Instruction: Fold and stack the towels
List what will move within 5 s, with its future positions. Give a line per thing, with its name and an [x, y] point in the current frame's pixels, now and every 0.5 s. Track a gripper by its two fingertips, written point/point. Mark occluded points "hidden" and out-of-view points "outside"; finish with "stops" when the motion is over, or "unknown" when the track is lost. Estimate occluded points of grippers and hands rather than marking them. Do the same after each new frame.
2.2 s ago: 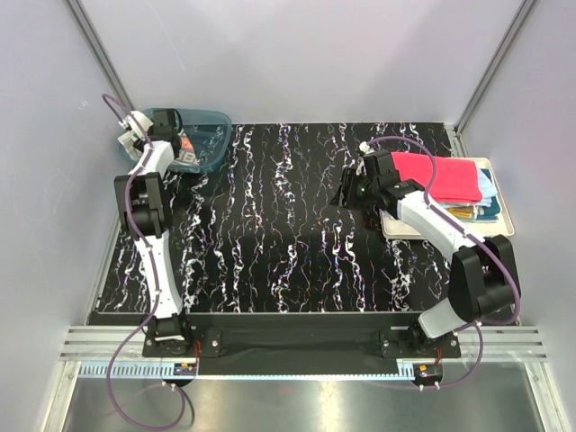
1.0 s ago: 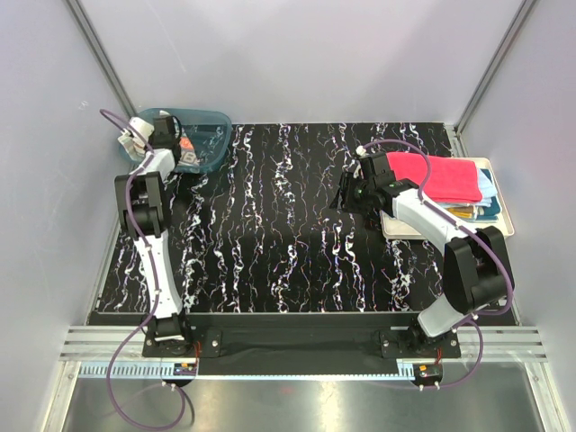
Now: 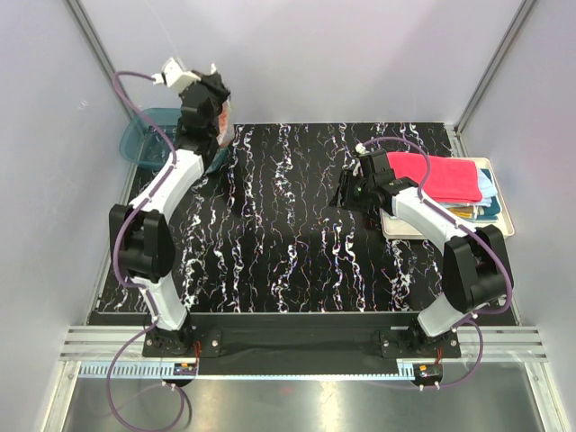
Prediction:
cream towel with RABBIT print: [217, 126] [241, 97] [258, 159] [276, 221] [284, 252] stops
robot's left gripper: [215, 74]/[215, 74] [239, 27]/[239, 27] [295, 246]/[295, 246] [262, 296]/[262, 296] [246, 292]/[260, 290] [231, 221]/[244, 212] [230, 195]/[240, 187] [235, 186]/[246, 179] [221, 193]/[234, 186] [230, 186]/[237, 182] [244, 176]/[244, 176]
robot's right gripper: [331, 205]/[342, 207] [337, 198]/[348, 200] [348, 204]/[361, 207] [331, 187]/[344, 190] [307, 178]/[321, 180] [298, 179]/[310, 184] [297, 178]/[302, 181] [317, 176]/[318, 177] [303, 173]/[313, 180] [301, 179]/[303, 180] [319, 173]/[319, 173]

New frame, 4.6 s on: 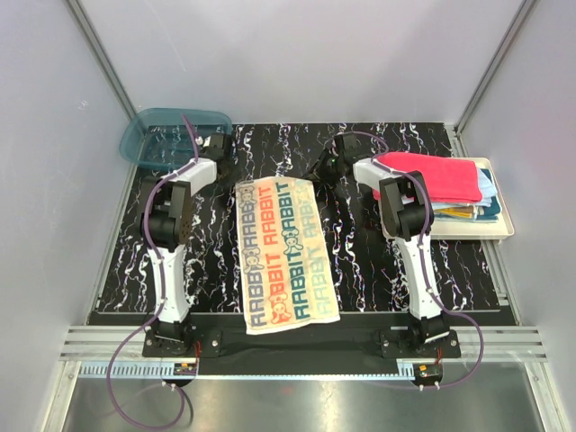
cream towel with RABBIT print: [285, 254] [287, 250] [287, 248] [287, 247] [288, 233] [290, 228] [291, 239] [291, 242] stops
robot's left gripper: [234, 183]/[238, 181] [246, 172]/[246, 172] [248, 167]/[248, 167] [250, 167]/[250, 167] [253, 147]/[253, 147] [256, 146]/[256, 146] [256, 191]/[256, 191] [252, 226]/[252, 226] [252, 227]/[252, 227] [253, 226]/[253, 226] [252, 216]/[252, 216]
robot's right gripper: [303, 180]/[303, 180] [328, 169]/[328, 170] [316, 173]/[331, 180] [310, 178]/[317, 185] [321, 167]/[321, 167] [332, 161]/[332, 161] [333, 191]/[343, 193] [327, 174]/[337, 176] [316, 193]/[328, 194] [313, 193]/[321, 194] [322, 194]/[322, 194]

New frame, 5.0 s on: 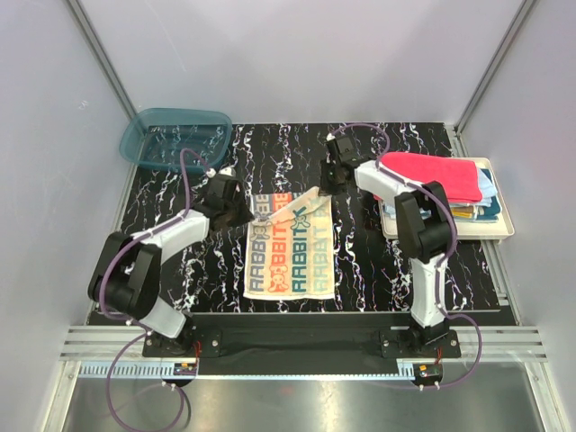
cream towel with RABBIT print: [290, 245] [290, 252] [290, 253] [291, 255] [291, 255] [291, 255] [291, 257] stops
robot's left gripper: [253, 217]/[253, 217] [242, 216]/[242, 216] [243, 254]/[244, 253] [243, 254]/[244, 253] [244, 253]/[244, 253] [245, 241]/[245, 241] [242, 238]/[242, 238] [243, 247]/[243, 247] [245, 263]/[245, 263] [244, 267]/[244, 267] [241, 261]/[241, 261]
robot's right gripper: [321, 194]/[321, 194] [326, 216]/[327, 216] [326, 232]/[332, 233] [317, 227]/[324, 228] [320, 230]/[320, 230] [322, 217]/[322, 217] [330, 225]/[330, 225] [332, 241]/[332, 241] [334, 261]/[334, 261] [334, 262]/[334, 262] [335, 257]/[335, 257]

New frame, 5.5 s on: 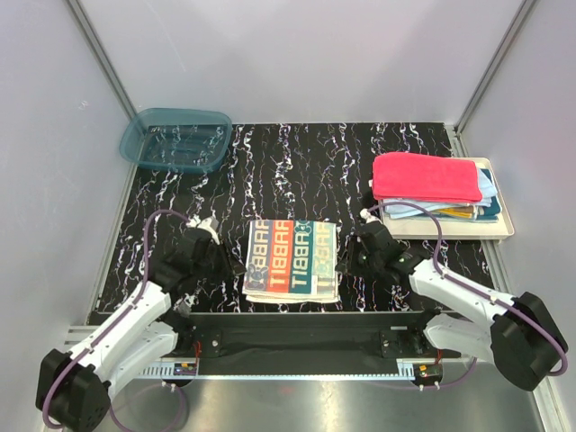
cream towel with RABBIT print: [292, 261] [292, 261] [292, 261] [292, 261] [292, 261] [294, 260] [298, 256] [302, 252] stops
robot's left gripper: [239, 271]/[245, 269] [246, 263]/[253, 261] [239, 267]/[250, 263] [237, 236]/[249, 231] [241, 219]/[251, 213] [249, 219]/[259, 213] [254, 218]/[256, 217] [251, 218]/[260, 212] [252, 222]/[262, 217] [255, 220]/[265, 216] [258, 216]/[262, 214]
robot's right gripper: [337, 268]/[341, 268] [331, 260]/[336, 261] [333, 276]/[340, 276] [335, 220]/[342, 222] [331, 224]/[342, 226] [331, 225]/[337, 226] [337, 218]/[337, 218] [335, 213]/[339, 215] [340, 210]/[347, 212] [340, 213]/[348, 215] [341, 211]/[343, 212]

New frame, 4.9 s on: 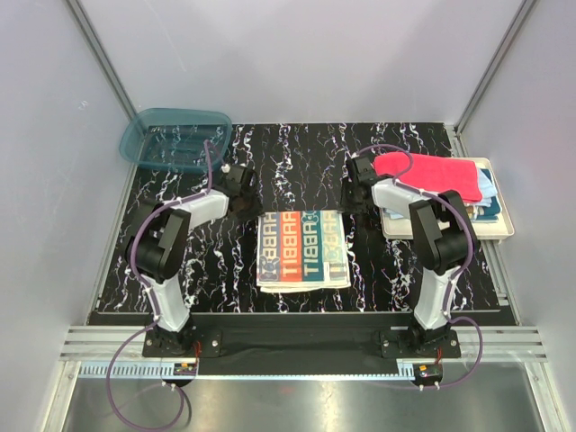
cream towel with RABBIT print: [302, 251] [299, 237] [291, 216] [290, 223] [290, 228] [290, 230] [290, 230] [289, 231] [288, 234] stops
robot's left gripper: [256, 217]/[263, 214] [260, 196]/[260, 196] [253, 180]/[253, 180] [250, 198]/[250, 198] [246, 203]/[246, 203] [245, 217]/[245, 217] [243, 226]/[245, 225] [246, 207]/[253, 205] [253, 239]/[257, 238] [251, 239]/[256, 238] [291, 225]/[294, 225]
robot's right gripper: [340, 211]/[345, 212] [337, 200]/[337, 200] [337, 183]/[337, 183] [335, 201]/[335, 201] [335, 209]/[335, 209] [334, 226]/[334, 226] [333, 237]/[333, 237] [331, 230]/[336, 231] [325, 249]/[330, 250] [326, 249]/[334, 250] [323, 238]/[337, 241]

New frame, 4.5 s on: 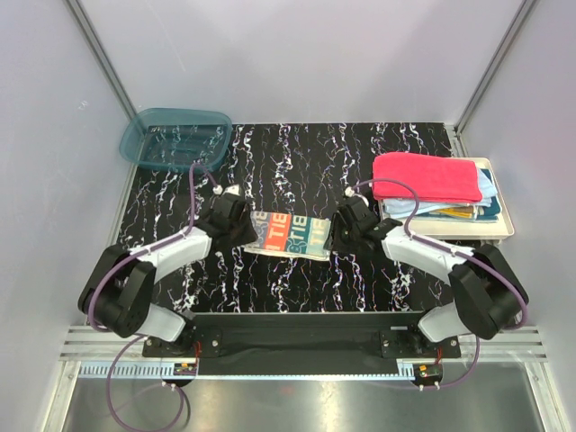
cream towel with RABBIT print: [287, 236] [288, 236] [290, 237] [294, 233] [318, 215] [354, 187] [360, 163] [384, 162] [419, 169] [428, 176] [428, 176]
robot's left gripper: [252, 237]/[256, 236] [294, 228]/[297, 228] [307, 249]/[309, 249] [308, 247]/[309, 247] [277, 197]/[281, 197] [258, 210]/[262, 211] [262, 215]/[266, 215] [267, 220]/[270, 220] [270, 223]/[274, 224] stops
robot's right gripper: [325, 247]/[335, 248] [323, 238]/[338, 241] [319, 233]/[333, 237] [329, 237]/[329, 237] [343, 198]/[343, 198] [370, 158]/[370, 158] [373, 134]/[373, 134] [413, 130]/[413, 130] [464, 164]/[464, 164] [455, 167]/[479, 176] [401, 153]/[431, 164]

